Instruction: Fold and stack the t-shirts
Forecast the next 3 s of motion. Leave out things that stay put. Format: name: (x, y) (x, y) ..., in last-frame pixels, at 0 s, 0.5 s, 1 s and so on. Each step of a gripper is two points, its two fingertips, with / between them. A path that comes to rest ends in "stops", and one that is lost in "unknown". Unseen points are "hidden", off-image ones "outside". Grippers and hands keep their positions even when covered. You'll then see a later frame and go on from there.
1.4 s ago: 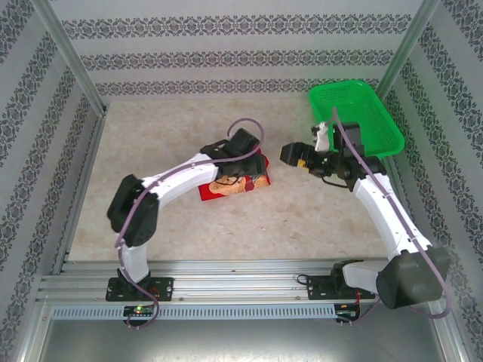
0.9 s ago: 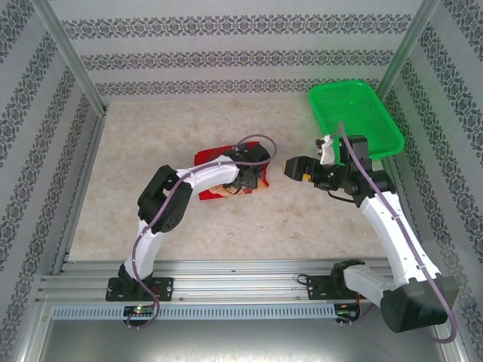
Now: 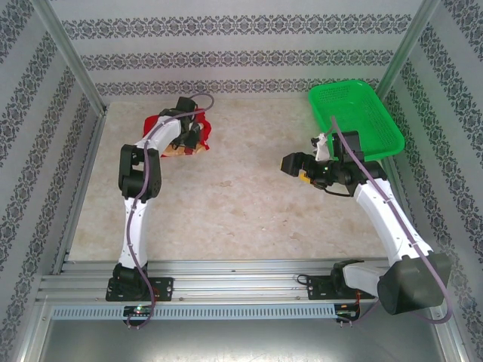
red teddy bear t-shirt: (177, 134) (161, 126) (155, 124) stops
robot's left gripper: (174, 143)/(189, 146) (148, 136)/(163, 140) (153, 136)/(169, 136) (142, 116)/(166, 114) (134, 190)/(159, 182) (135, 164)/(161, 159) (123, 166)/(151, 160)
robot's right gripper: (281, 167)/(299, 177) (281, 169)/(300, 179) (281, 171)/(301, 180) (298, 162)/(320, 169) (320, 180)/(345, 185) (314, 166)/(338, 168) (315, 162)/(340, 163)

